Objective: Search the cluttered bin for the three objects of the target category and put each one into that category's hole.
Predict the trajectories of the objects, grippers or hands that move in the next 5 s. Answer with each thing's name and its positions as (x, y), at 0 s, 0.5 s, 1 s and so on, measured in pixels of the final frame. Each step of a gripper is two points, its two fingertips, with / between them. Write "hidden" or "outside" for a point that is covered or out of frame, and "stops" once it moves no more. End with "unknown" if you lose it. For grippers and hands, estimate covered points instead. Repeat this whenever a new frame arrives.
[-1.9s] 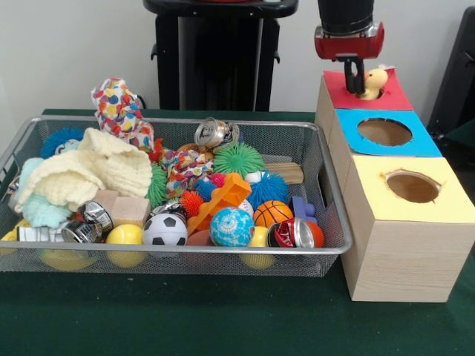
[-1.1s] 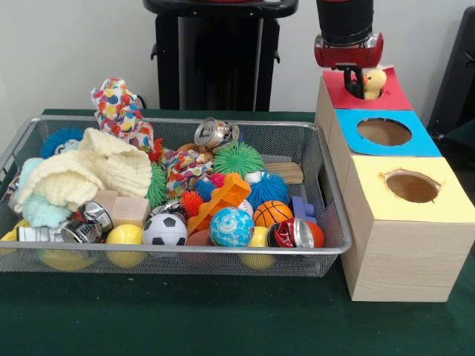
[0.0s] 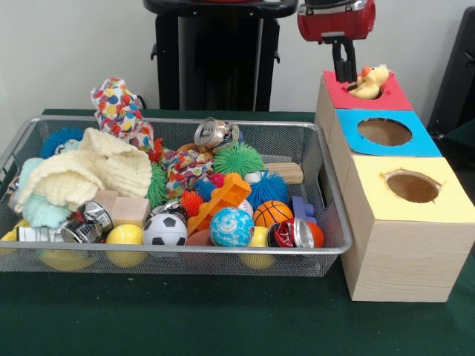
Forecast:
gripper: (342, 81)/(342, 81) (353, 71)/(353, 71) (359, 53)/(359, 53) (353, 55)/(353, 55) (356, 52)/(356, 52) (367, 44)/(367, 44) (371, 51)/(371, 51) (374, 61)/(374, 61) (370, 65)/(370, 65) stops

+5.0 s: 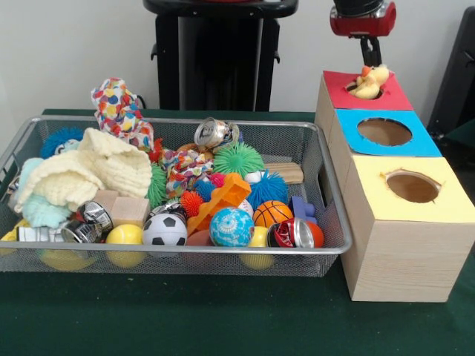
gripper: (368, 65)/(368, 65) (362, 70)/(362, 70) (360, 74)/(360, 74) (360, 73)/(360, 73) (357, 58)/(357, 58) (361, 52)/(361, 52) (372, 55)/(372, 55) (374, 60)/(374, 60) (375, 64)/(375, 64) stops

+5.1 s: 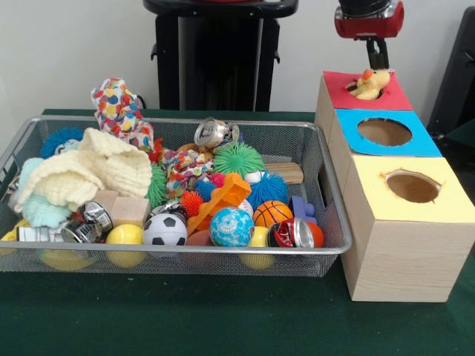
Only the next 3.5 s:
gripper: (375, 68)/(375, 68) (371, 75)/(371, 75) (363, 77)/(363, 77) (352, 81)/(352, 81) (347, 84)/(347, 84) (349, 62)/(349, 62) (342, 48)/(342, 48) (318, 47)/(318, 47)

